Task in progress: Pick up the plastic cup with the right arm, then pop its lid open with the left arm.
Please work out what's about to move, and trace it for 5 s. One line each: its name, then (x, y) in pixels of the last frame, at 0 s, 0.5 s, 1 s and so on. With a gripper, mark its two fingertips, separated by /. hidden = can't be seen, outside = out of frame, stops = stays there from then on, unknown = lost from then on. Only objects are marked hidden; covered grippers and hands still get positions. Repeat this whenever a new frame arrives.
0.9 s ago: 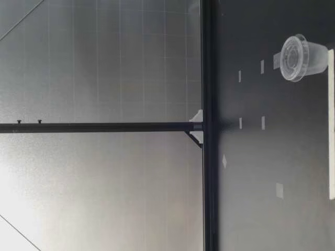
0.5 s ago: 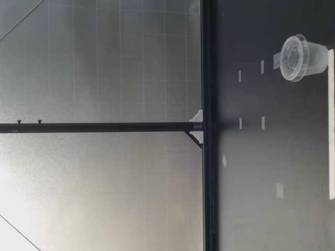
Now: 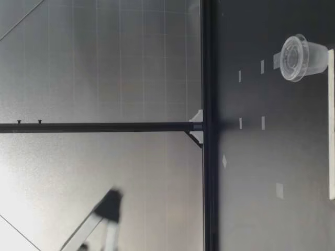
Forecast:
clear plastic cup: (306, 58) (306, 58) (306, 58) (306, 58) (303, 57) (301, 55) (307, 56) (300, 56) (166, 44) (107, 58) (146, 75)
clear plastic lid: (294, 58) (294, 58) (294, 58) (293, 58) (294, 58) (298, 60) (305, 66) (298, 67) (157, 50) (93, 62) (183, 70)
left gripper: (117, 189)/(119, 192) (206, 109)/(208, 111) (243, 93)/(241, 95) (268, 82)/(266, 83) (289, 74)/(287, 75) (301, 73)/(298, 74) (305, 73)/(302, 73) (266, 83)/(263, 84) (151, 119)/(178, 117) (83, 124)/(137, 117) (61, 112)/(126, 100)
right gripper: outside outside (311, 14)/(295, 22) (318, 34)/(300, 37) (324, 49)/(305, 47) (327, 52)/(308, 50) (328, 50)/(308, 50) (318, 49)/(301, 48) (182, 41)/(181, 42) (123, 58)/(127, 58) (166, 77)/(166, 76)

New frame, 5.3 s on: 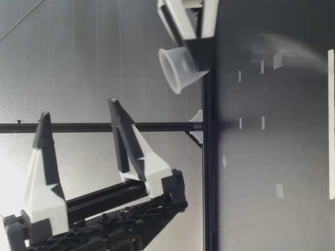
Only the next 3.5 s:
clear plastic cup: (182, 68) (123, 61) (87, 58) (97, 62) (102, 63) (108, 64) (110, 65) (110, 65)
left gripper: (46, 112)/(113, 98) (111, 129)/(140, 126) (162, 137)/(164, 141) (167, 131)/(169, 135) stops
right gripper: (204, 71)/(201, 73) (141, 65)/(148, 71) (100, 62)/(114, 71) (110, 66)/(123, 75) (116, 67)/(128, 76) (122, 67)/(133, 76) stops

